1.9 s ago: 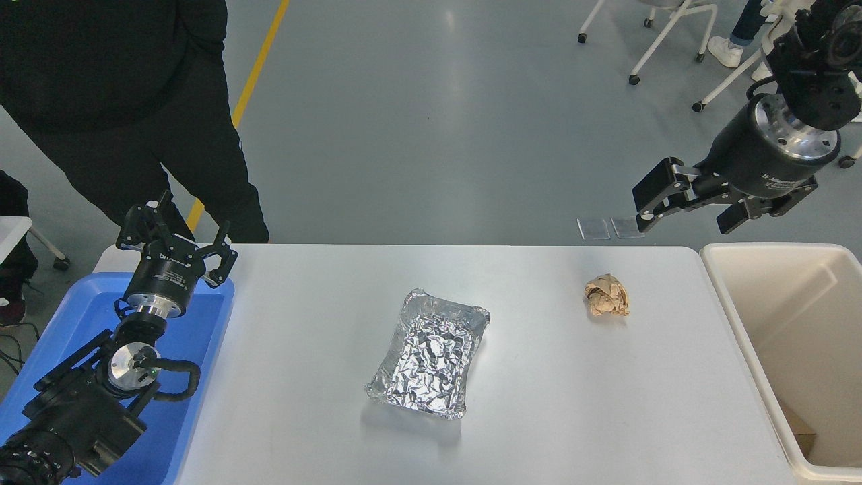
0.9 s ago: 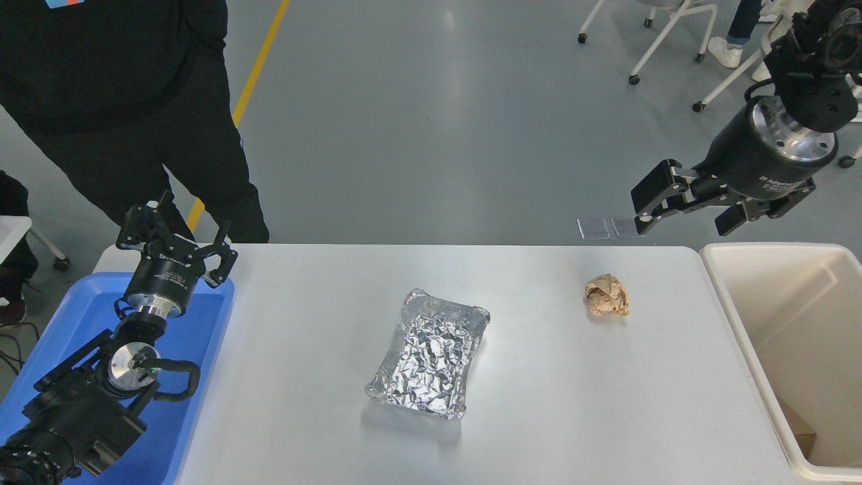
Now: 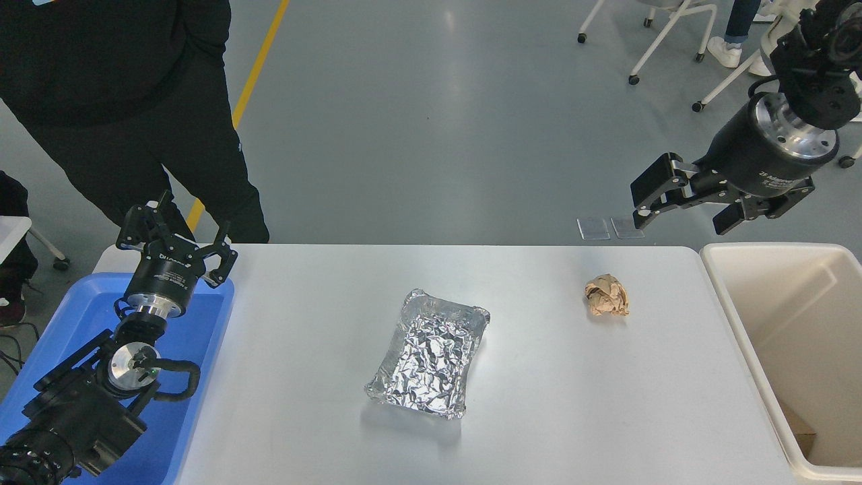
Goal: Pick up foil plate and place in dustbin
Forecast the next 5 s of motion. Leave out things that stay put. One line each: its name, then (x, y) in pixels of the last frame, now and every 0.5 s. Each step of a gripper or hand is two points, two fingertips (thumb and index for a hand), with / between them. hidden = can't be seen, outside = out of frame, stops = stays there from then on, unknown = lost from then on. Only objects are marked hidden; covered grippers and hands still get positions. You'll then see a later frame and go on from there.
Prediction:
black bottle: hidden hidden (11, 133) (32, 106) (59, 80) (65, 73) (95, 73) (119, 39) (106, 58) (99, 76) (95, 78)
human hand: outside outside outside (43, 73)/(16, 79) (58, 63)/(30, 74) (66, 56)/(38, 70) (97, 48)/(70, 61) (122, 19)/(97, 33) (109, 36)/(82, 49) (100, 55)/(74, 71) (95, 57)/(69, 74)
robot's right gripper: (643, 217)/(717, 223) (633, 208)/(707, 218) (566, 251)/(633, 261) (495, 294)/(553, 304) (445, 326)/(496, 343) (451, 337)/(495, 363) (454, 343)/(494, 374) (458, 352)/(494, 380) (463, 358)/(496, 377) (468, 367)/(491, 380) (485, 380)/(485, 380)

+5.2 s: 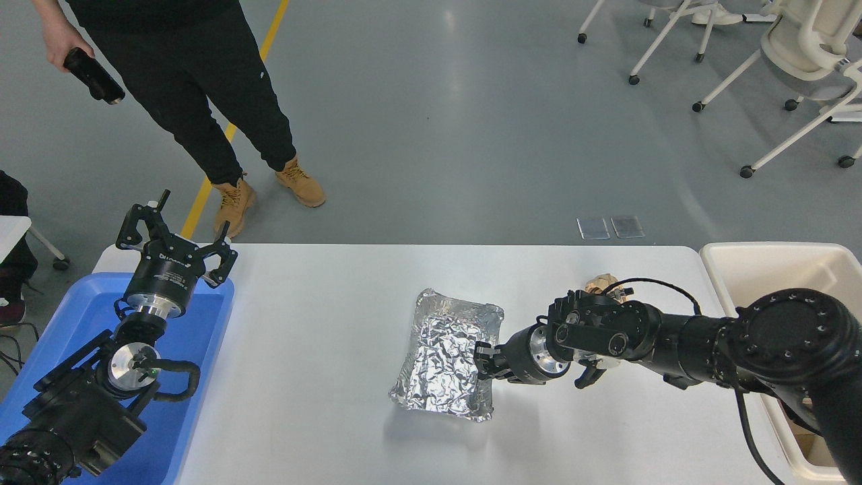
aluminium foil plate: (448, 356) (448, 316) (521, 203) (560, 147) (602, 141) (742, 144) (854, 217) (855, 288) (832, 352) (811, 396) hidden
black bottle: (93, 77) (93, 83) (107, 68) (131, 75) (125, 67) (135, 71) stops
human hand: (93, 57)/(67, 73) (90, 63)/(66, 81) (106, 47)/(83, 69) (130, 52)/(109, 72) (125, 47)/(104, 66) (135, 47)/(105, 69) (129, 50)/(105, 71) stops
robot's right gripper: (484, 375)/(484, 375) (479, 340)/(479, 340) (553, 230)/(553, 230) (605, 159)/(605, 159) (641, 159)/(641, 159) (780, 160)/(780, 160) outside outside outside outside (812, 201)/outside

